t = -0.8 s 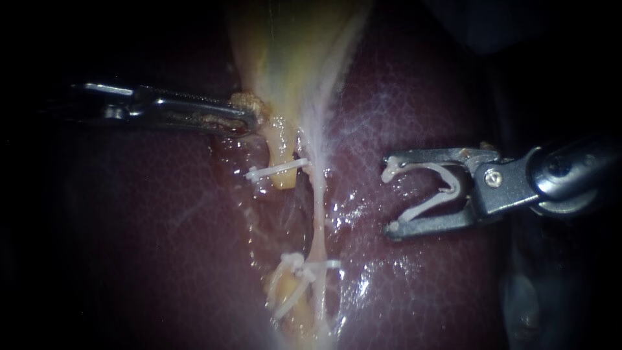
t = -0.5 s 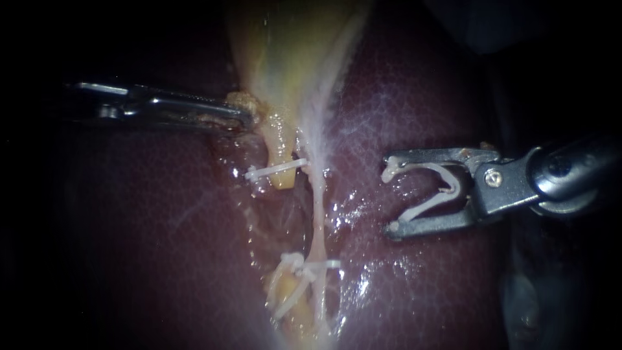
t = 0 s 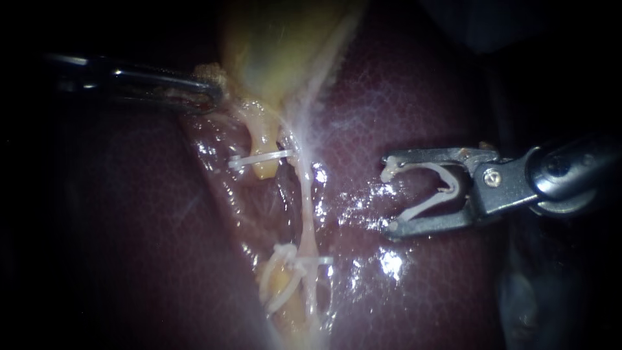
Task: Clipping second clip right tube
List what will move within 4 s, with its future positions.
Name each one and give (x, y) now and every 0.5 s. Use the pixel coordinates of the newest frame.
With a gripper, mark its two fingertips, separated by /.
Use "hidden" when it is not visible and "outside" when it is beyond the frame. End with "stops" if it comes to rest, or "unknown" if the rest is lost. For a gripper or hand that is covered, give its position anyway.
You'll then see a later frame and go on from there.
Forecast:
white surgical clip: (424, 193) (397, 209) (373, 220) (349, 230) (329, 239) (314, 247) (307, 257) (303, 262) (303, 261)
right gripper: (383, 160)/(385, 231) (362, 182)/(359, 248) (343, 195)/(336, 253) (324, 208)/(313, 258) (306, 222)/(293, 267) (288, 235)/(280, 277) (278, 246)/(269, 288) (271, 254)/(264, 291) (267, 258)/(267, 287)

